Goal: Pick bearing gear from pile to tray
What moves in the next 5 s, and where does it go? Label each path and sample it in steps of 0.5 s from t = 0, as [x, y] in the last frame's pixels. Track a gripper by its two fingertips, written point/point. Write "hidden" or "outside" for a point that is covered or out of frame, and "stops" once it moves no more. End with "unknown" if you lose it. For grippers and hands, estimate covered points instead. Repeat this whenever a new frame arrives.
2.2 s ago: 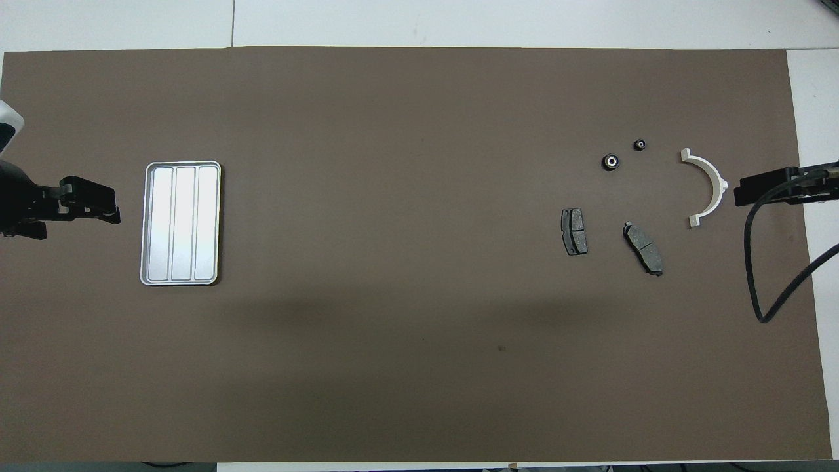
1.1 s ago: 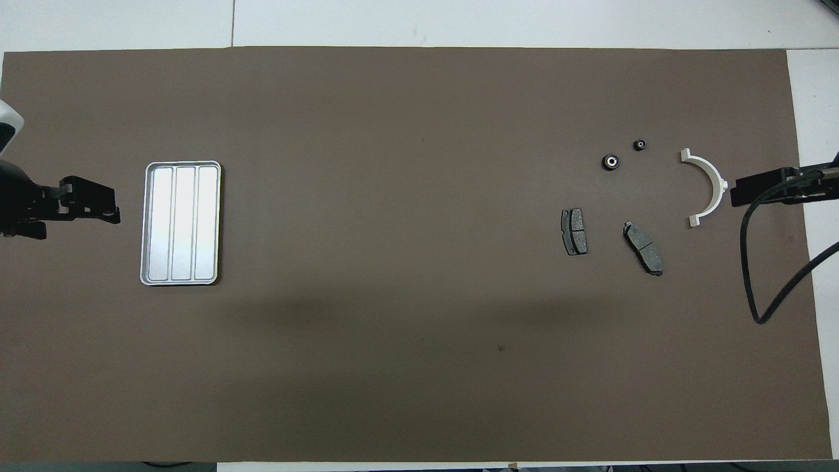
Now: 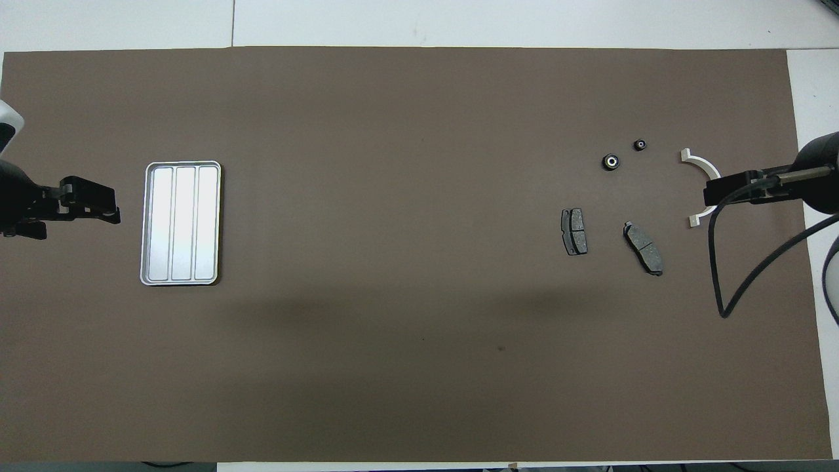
robot's right gripper: [771, 187]/[701, 193] [709, 180]/[653, 183] [660, 174]/[613, 173] [638, 170]/[594, 164] [633, 168]/[590, 162] [624, 165]/[602, 161] [622, 165]/[606, 162] [608, 162]/[588, 157] [456, 214]/[438, 202] [368, 247]/[354, 235] [362, 247]/[349, 235]

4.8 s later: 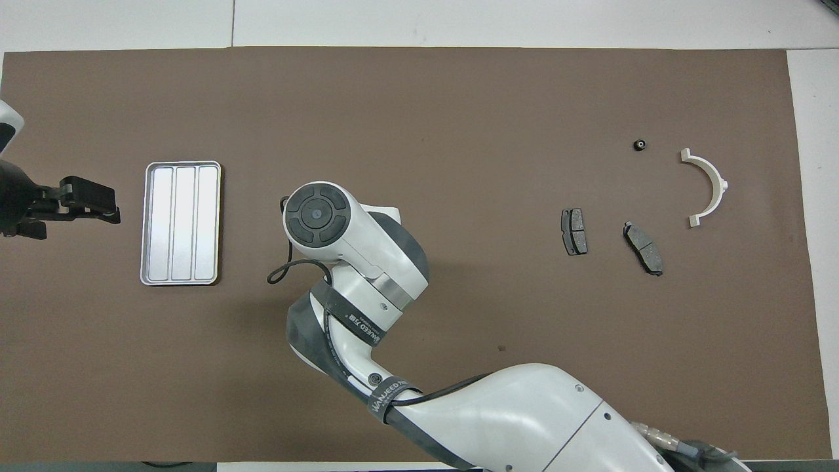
robot's left gripper: [112, 215]/[42, 230] [112, 215]/[42, 230] [112, 215]/[42, 230] [134, 220]/[65, 232] [232, 204]/[173, 227] [331, 208]/[284, 229] [376, 231]/[335, 250] [376, 237]/[336, 255] [375, 235]/[341, 251] [370, 238]/[345, 250] [358, 241]/[343, 248]
robot's right gripper: [358, 251]/[345, 239] [364, 250]/[352, 239] [385, 256]/[360, 234] [505, 176]/[454, 156] [676, 122]/[622, 126] [683, 131]/[635, 137] [670, 139]/[625, 139] [660, 141]/[616, 140] stops

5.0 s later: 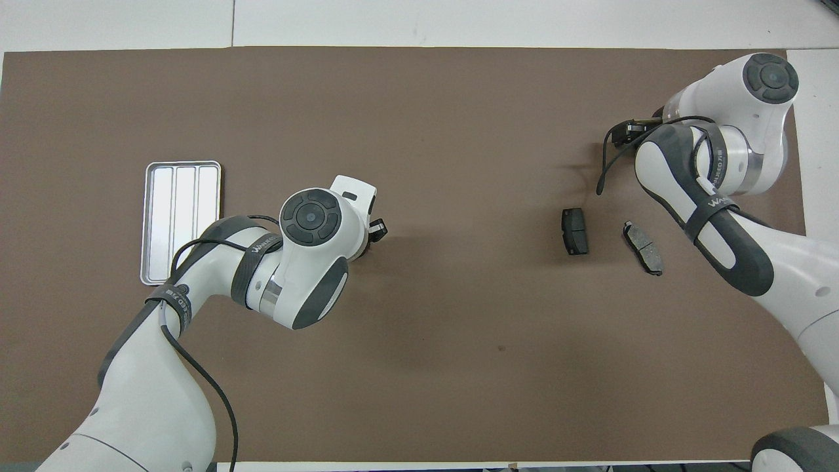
larger black bearing gear: hidden [295, 241] [200, 230] [173, 236] [176, 248] [180, 250] [181, 250] [181, 250] hidden hidden hidden
robot's left gripper: [359, 241]/[344, 248] [269, 229]/[252, 236] [178, 216]/[159, 219] [186, 235]/[168, 237] [183, 240]/[166, 243] [186, 245]/[169, 247] [189, 244]/[166, 248] [219, 217]/[182, 228] [268, 211]/[237, 224] [359, 238]/[336, 248] [363, 239]/[342, 249]
robot's right gripper: [657, 142]/[618, 141] [647, 141]/[636, 141] [639, 147]/[628, 147] [543, 173]/[529, 169] [396, 223]/[385, 214] [355, 245]/[347, 236] [361, 245]/[353, 237] [372, 254]/[354, 236] [429, 210]/[388, 177] [596, 141]/[536, 133] [688, 116]/[628, 121]

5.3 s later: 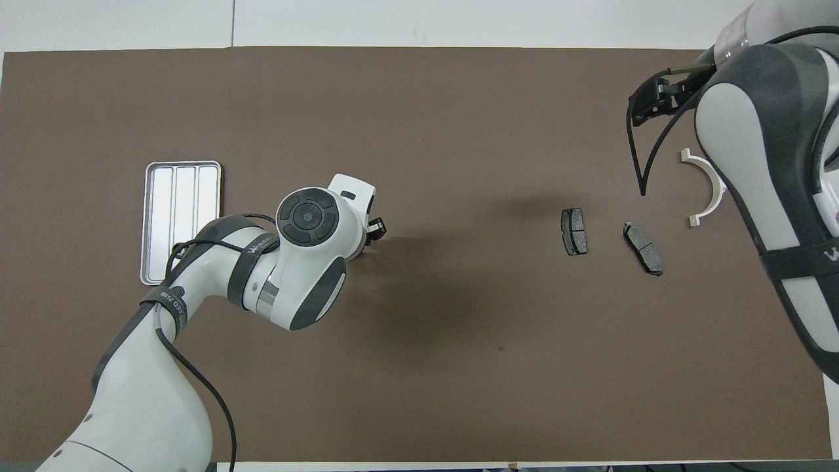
smaller black bearing gear: hidden hidden hidden [201, 206] [186, 203] [175, 206] [177, 210] stops
robot's left gripper: [363, 238]/[343, 248] [362, 238]/[345, 247] [351, 237]/[341, 242] [242, 206]/[230, 211] [181, 197]/[169, 200] [175, 202]/[164, 205] [180, 207]/[169, 210] [183, 207]/[172, 210] [169, 188]/[121, 201] [132, 208]/[70, 224] [115, 220]/[49, 238]
robot's right gripper: [698, 115]/[637, 119] [731, 114]/[664, 124] [783, 186]/[710, 193] [805, 192]/[730, 196] [809, 194]/[733, 199] [820, 203]/[742, 208] stops

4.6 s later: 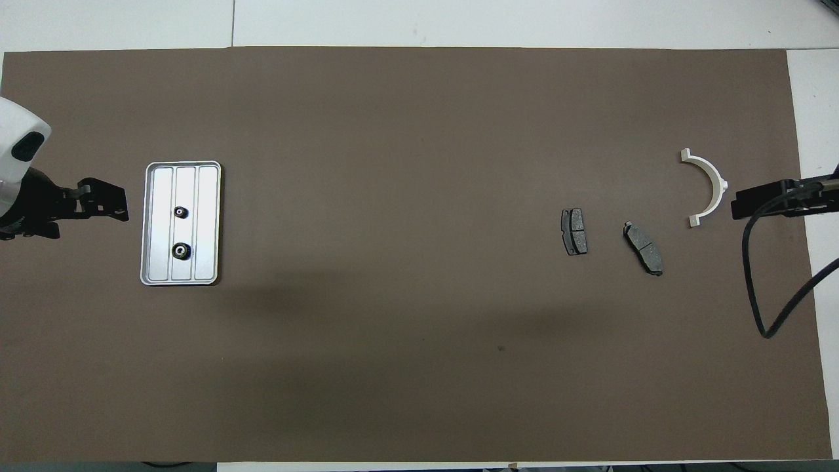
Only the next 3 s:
robot's left gripper: [121, 212]/[56, 229] [116, 221]/[51, 238] [109, 212]/[43, 229] [106, 208]/[39, 225] [103, 204]/[35, 219] [101, 200]/[33, 215] unknown

